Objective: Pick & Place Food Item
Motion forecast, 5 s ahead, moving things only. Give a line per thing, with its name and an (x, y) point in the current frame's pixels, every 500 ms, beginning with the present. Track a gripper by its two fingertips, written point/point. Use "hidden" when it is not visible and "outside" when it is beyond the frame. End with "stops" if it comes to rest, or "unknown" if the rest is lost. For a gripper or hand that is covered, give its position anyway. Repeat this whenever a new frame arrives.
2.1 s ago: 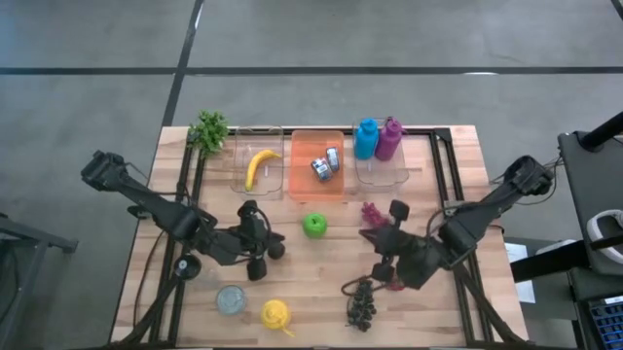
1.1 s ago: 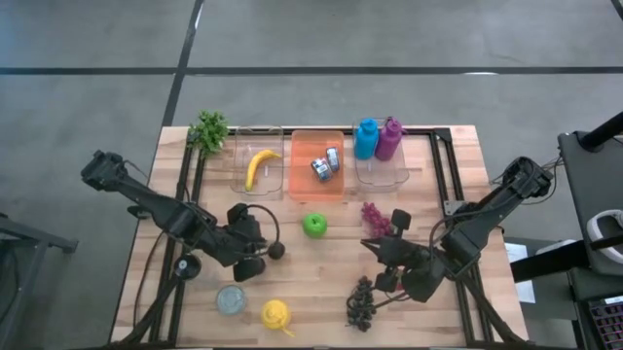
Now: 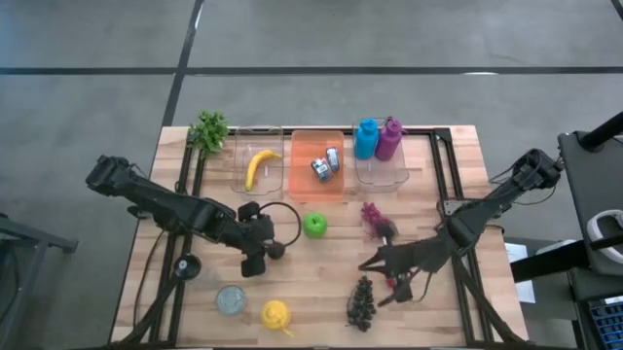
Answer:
dark round fruit: (275, 251) (275, 251) (275, 251) (275, 251) (275, 251) hidden hidden hidden hidden (278, 243) (272, 213)
robot's left gripper: (270, 237)/(271, 249) (269, 237)/(270, 249) (269, 237)/(270, 249) (272, 238)/(273, 249) (277, 239)/(278, 250) (277, 237)/(278, 260) (275, 237)/(276, 262) (276, 241)/(276, 262) (276, 246)/(276, 259) (277, 241)/(278, 254) (269, 204)/(274, 216)
robot's right gripper: (359, 268)/(359, 268) (359, 236)/(359, 236) stops

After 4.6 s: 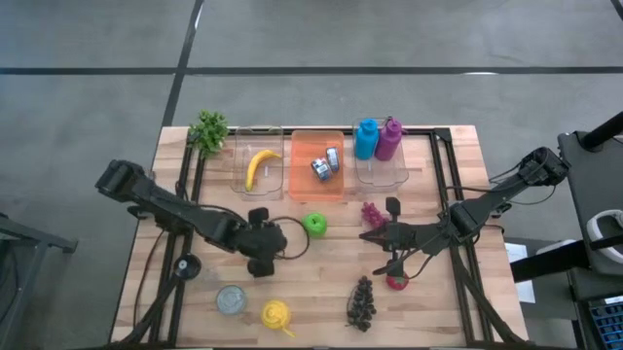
dark round fruit: (278, 243) (271, 206) (263, 169) (267, 167) (271, 173) (271, 175) (265, 183) (264, 190) stops
robot's left gripper: (277, 235)/(278, 249) (267, 195)/(273, 207) (254, 162)/(263, 171) (253, 161)/(264, 172) (252, 161)/(266, 176) (253, 190)/(260, 211) (255, 235)/(253, 260) (258, 240)/(256, 265) (260, 251)/(256, 276) stops

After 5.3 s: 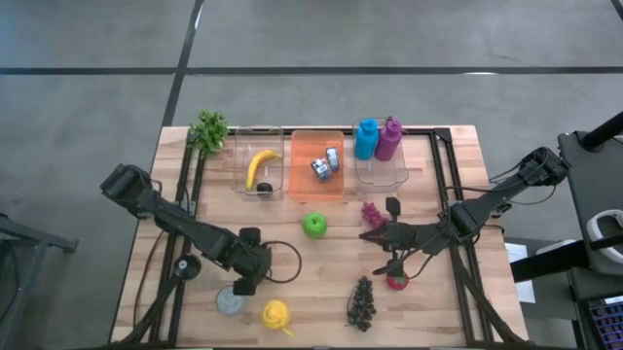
robot's left gripper: (260, 251)/(257, 278) (259, 251)/(257, 277) (259, 253)/(258, 275) (259, 257)/(258, 271) (259, 238)/(259, 253) (256, 196)/(259, 210) (252, 168)/(256, 181) (253, 164)/(258, 176) (250, 168)/(257, 182) (249, 166)/(257, 184) (251, 162)/(262, 180)

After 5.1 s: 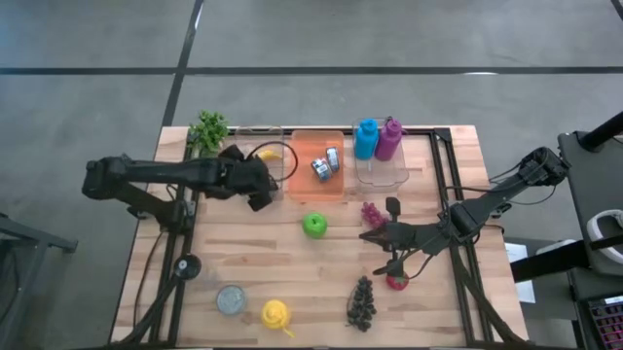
robot's left gripper: (251, 163)/(263, 181) (256, 177)/(269, 195) (259, 182)/(272, 202) (261, 187)/(272, 206) (264, 196)/(274, 216) (268, 216)/(272, 236) (271, 239)/(269, 260) (272, 265)/(265, 283) (269, 279)/(260, 296) (268, 291)/(257, 308) (265, 300)/(253, 315)

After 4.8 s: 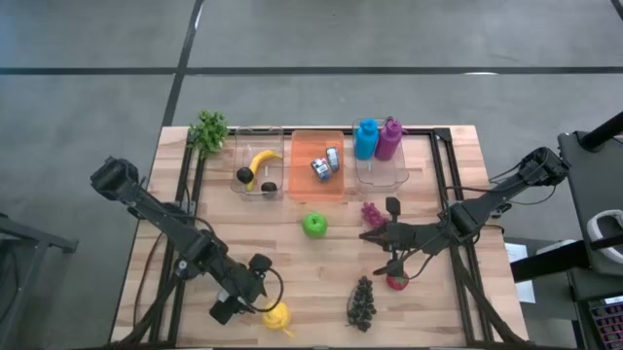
yellow bottle: (275, 315) (280, 320) (278, 317) (277, 315) (278, 315) (279, 314) (279, 314) (280, 314) (281, 313) (283, 313) (291, 315)
robot's left gripper: (265, 297)/(254, 312) (271, 304)/(258, 319) (269, 300)/(257, 316) (270, 299)/(259, 314) (269, 297)/(259, 313) (273, 296)/(264, 312) (273, 295)/(265, 311) (274, 295)/(265, 311) (274, 292)/(266, 308) (275, 292)/(268, 307) (285, 301)/(278, 316)

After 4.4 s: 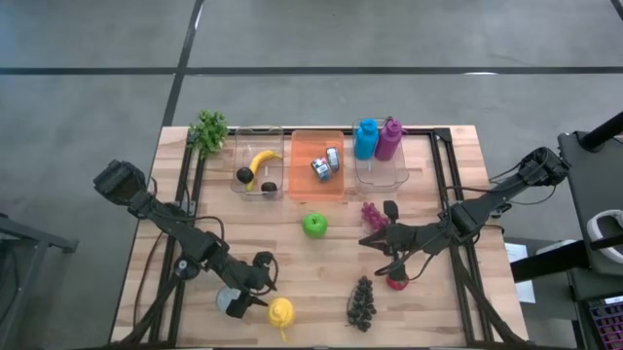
yellow bottle: (281, 313) (289, 314) (297, 316) (305, 317) stops
robot's left gripper: (275, 292)/(268, 307) (283, 299)/(275, 315) (292, 303)/(285, 318) (298, 297)/(291, 313) (284, 273)/(279, 290) (282, 262)/(277, 279) stops
robot's right gripper: (359, 243)/(359, 243) (359, 243)/(359, 243) (359, 243)/(359, 243) (359, 243)/(359, 243) (358, 248)/(358, 248) (338, 278)/(338, 278) (324, 306)/(324, 306) (318, 306)/(318, 306) (318, 310)/(315, 302) (311, 321)/(305, 310) (304, 326)/(300, 318)

